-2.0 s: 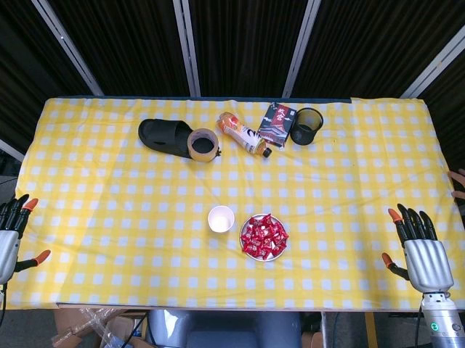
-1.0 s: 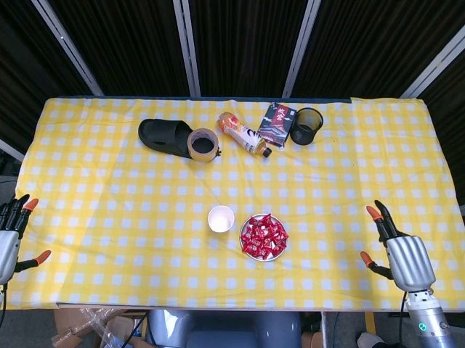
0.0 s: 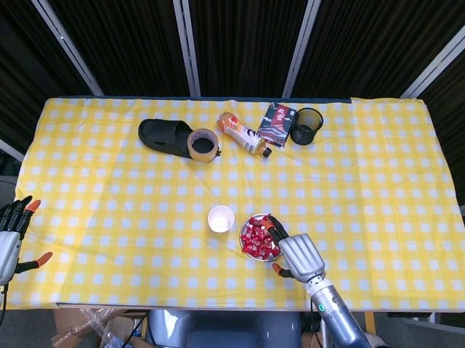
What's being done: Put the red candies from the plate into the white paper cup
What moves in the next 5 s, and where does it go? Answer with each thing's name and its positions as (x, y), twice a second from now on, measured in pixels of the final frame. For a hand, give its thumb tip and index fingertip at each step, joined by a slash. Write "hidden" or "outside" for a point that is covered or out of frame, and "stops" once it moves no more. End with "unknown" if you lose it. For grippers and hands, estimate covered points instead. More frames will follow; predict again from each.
red wrapped candy: (248, 238) (248, 238) (248, 238) (249, 240) (250, 245) (248, 247) (246, 243) (243, 236) (219, 220) (216, 215) (216, 215)
right robot hand: (273, 264)/(261, 221) (261, 264)/(250, 223) (259, 262)/(248, 225) (257, 258)/(248, 230) (253, 252)/(247, 237) (250, 250)/(246, 240) (248, 247)/(244, 236) (246, 240)/(243, 230) (222, 223)/(219, 214) (219, 217)/(216, 208) (219, 218)/(217, 209)

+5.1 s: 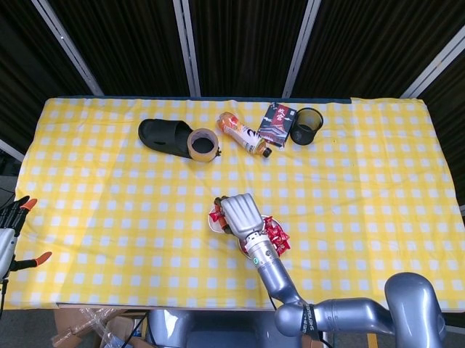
right robot hand: (219, 218)/(217, 210) (223, 220)/(218, 207) (227, 221)/(220, 202) (253, 245)/(246, 216) (264, 259)/(256, 228) (263, 262)/(253, 230) (262, 262)/(252, 228) (259, 262)/(253, 232) (258, 256)/(255, 238) (258, 255)/(253, 233) (262, 252)/(258, 234)

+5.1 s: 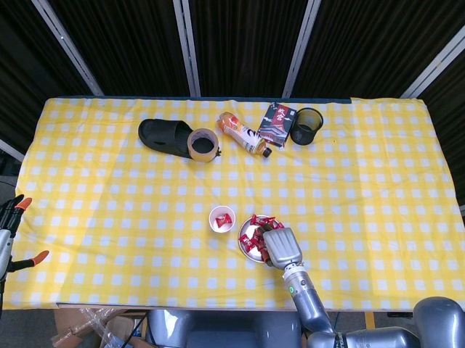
red wrapped candy: (256, 240) (260, 244) (257, 246) (257, 240) (240, 225) (223, 219) (220, 222) (223, 225) stops
right robot hand: (262, 251)/(259, 234) (261, 250)/(259, 238) (258, 251)/(256, 241) (258, 244)/(255, 233) (241, 229)/(238, 219) (224, 223)/(221, 213) (218, 221)/(214, 209) (219, 221)/(213, 204) (235, 233)/(227, 209) (260, 252)/(253, 225) (268, 260)/(260, 232)

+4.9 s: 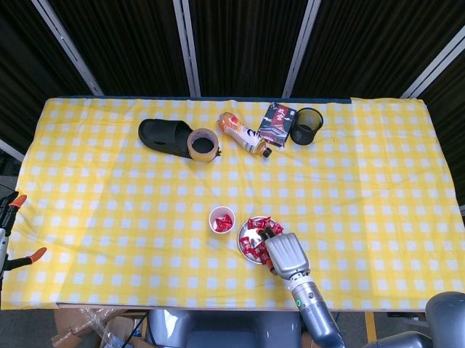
red wrapped candy: (262, 247) (262, 247) (262, 248) (262, 250) (265, 251) (269, 253) (270, 253) (268, 251) (262, 244) (241, 226) (226, 221)
right robot hand: (267, 260)/(260, 233) (270, 262)/(261, 229) (270, 266)/(260, 240) (268, 266)/(259, 243) (269, 264)/(263, 246) (273, 261)/(268, 247) (271, 258)/(268, 248) (269, 256)/(267, 246) (263, 250)/(260, 238) (242, 232)/(238, 219) (227, 225)/(223, 214)

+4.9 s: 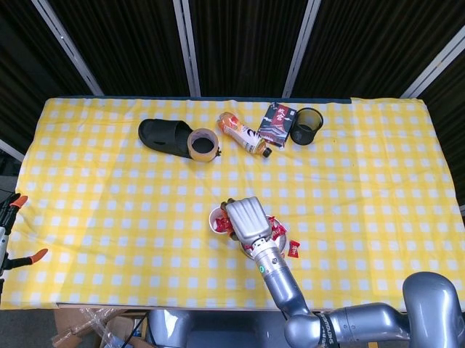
right robot hand: (228, 225)/(224, 215) (222, 224)/(218, 213) (220, 223)/(215, 207) (238, 233)/(230, 207) (269, 253)/(263, 226) (281, 269)/(276, 240) (282, 272)/(278, 249) (282, 270)/(279, 251) (280, 271)/(277, 254) (280, 268)/(276, 256) (281, 262)/(279, 251)

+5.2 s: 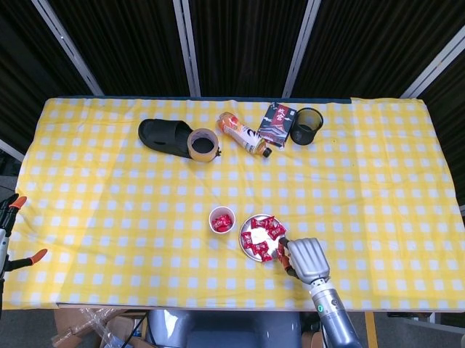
red wrapped candy: (280, 253) (256, 231) (234, 220) (224, 219) stops
right robot hand: (282, 258)/(280, 248) (259, 237)/(257, 225) (236, 225)/(234, 215) (226, 225)/(222, 212) (230, 227)/(223, 206) (251, 240)/(245, 217) (278, 259)/(274, 235) (289, 261)/(285, 235) (292, 260)/(288, 234) (291, 260)/(288, 236) (291, 260)/(288, 239)

